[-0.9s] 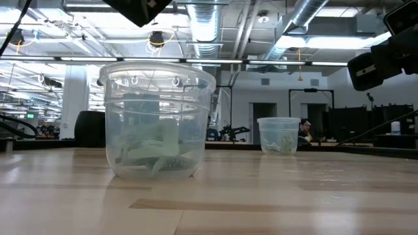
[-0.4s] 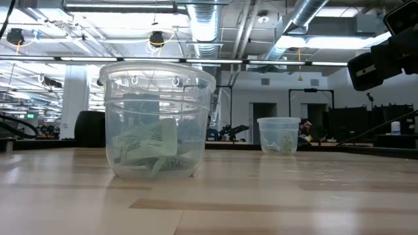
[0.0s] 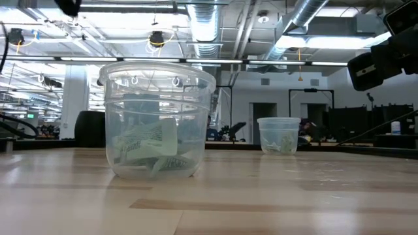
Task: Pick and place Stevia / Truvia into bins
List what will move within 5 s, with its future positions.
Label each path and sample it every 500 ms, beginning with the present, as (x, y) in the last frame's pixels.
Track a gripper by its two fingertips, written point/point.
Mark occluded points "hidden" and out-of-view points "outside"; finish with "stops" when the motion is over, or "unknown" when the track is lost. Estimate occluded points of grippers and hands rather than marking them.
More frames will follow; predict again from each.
robot's left gripper: outside (92, 5)/outside (87, 60)/(83, 52) (92, 72)/(90, 67) (94, 73)/(92, 69) (91, 46)/(85, 39) (95, 41)/(89, 34) stops
robot's right gripper: (391, 39)/(376, 47) (391, 39)/(376, 47) (391, 39)/(376, 46) (391, 39)/(376, 46) (391, 39)/(376, 46) (388, 39)/(374, 47) outside (368, 45)/(357, 53) (362, 48)/(352, 56) (384, 41)/(371, 50) (384, 42)/(371, 51)

